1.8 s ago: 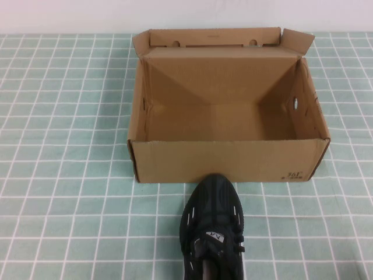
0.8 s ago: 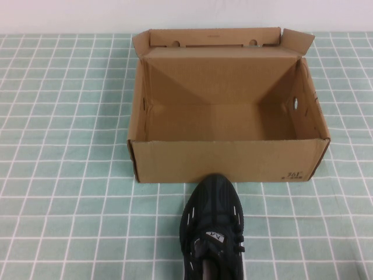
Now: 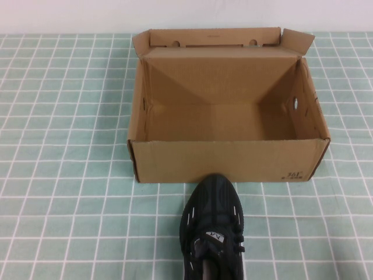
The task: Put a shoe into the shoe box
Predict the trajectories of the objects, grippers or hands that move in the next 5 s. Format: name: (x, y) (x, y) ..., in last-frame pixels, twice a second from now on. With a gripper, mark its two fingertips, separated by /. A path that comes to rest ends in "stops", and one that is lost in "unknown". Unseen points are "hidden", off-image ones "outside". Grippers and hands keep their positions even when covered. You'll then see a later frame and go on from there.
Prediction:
black sneaker: (212, 235) (212, 235) (212, 235) (212, 235) (212, 235) (212, 235) (212, 235) (212, 235) (212, 235) (212, 236) (178, 225)
robot's right gripper: outside outside outside outside outside (353, 166)/(353, 166) (239, 225)/(245, 205) (206, 253)/(215, 224) (208, 256)/(216, 228) (212, 240)/(213, 237) (183, 194)/(183, 193)

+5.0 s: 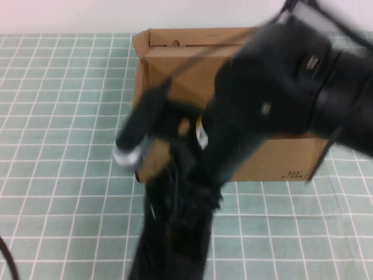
black sneaker: (178, 225) (178, 172) (197, 133) (221, 97) (222, 91) (219, 92) (217, 93) (223, 95) (219, 112) (213, 116) (198, 127)
robot's left gripper: outside (34, 163)/(34, 163) (116, 166)/(116, 166) (216, 124)/(216, 124) (186, 88)/(190, 92) (163, 77)/(202, 109) (185, 88)/(221, 117) (205, 101)/(212, 106) (209, 111)/(212, 113) (207, 108)/(209, 110) (183, 102)/(185, 105)
robot's right gripper: (183, 194)/(183, 193) (184, 126)/(185, 125) (211, 93)/(212, 92) (235, 53)/(237, 53) (236, 55)/(237, 54) (233, 57)/(234, 56) (231, 58)/(232, 58) (229, 61)/(230, 61) (222, 64)/(240, 56) (233, 12)/outside (291, 31)/outside

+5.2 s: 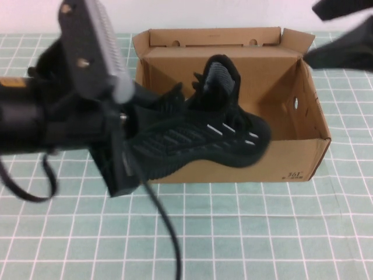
black sneaker: (192, 131) (182, 128) (173, 140) (184, 153) (191, 164) (186, 167) (223, 155) (249, 79) (233, 81) (230, 86) (230, 97)
robot's left gripper: (179, 112)/(180, 115) (146, 103)/(147, 106) (142, 115)/(143, 118) (163, 133)/(163, 137) (163, 133)/(163, 137) (162, 112)/(164, 119) (127, 42)/(160, 55) (35, 69)/(36, 69) (28, 91)/(28, 91) (52, 101)/(52, 101) (57, 96)/(57, 96)
robot's right gripper: (310, 54)/(318, 18) (279, 86)/(284, 54) (251, 100)/(257, 70) (228, 133)/(235, 93) (220, 147)/(223, 132) (218, 144)/(219, 142) (242, 148)/(243, 146) (257, 42)/(258, 41) (224, 65)/(225, 64) (235, 72)/(235, 71) (226, 91)/(227, 90)

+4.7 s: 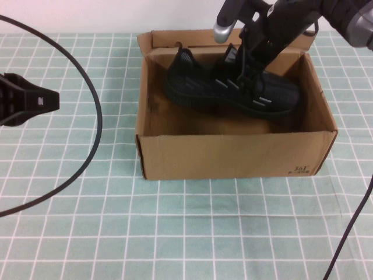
black sneaker: (231, 89) (229, 101) (228, 107) stops
robot's left gripper: (57, 101)/(58, 101) (57, 96)/(57, 96) (63, 100)/(63, 100) (89, 178)/(89, 178) outside outside outside outside outside outside outside
robot's right gripper: (231, 76)/(231, 75) (226, 93)/(226, 91) (224, 53)/(237, 38) outside outside outside outside stops

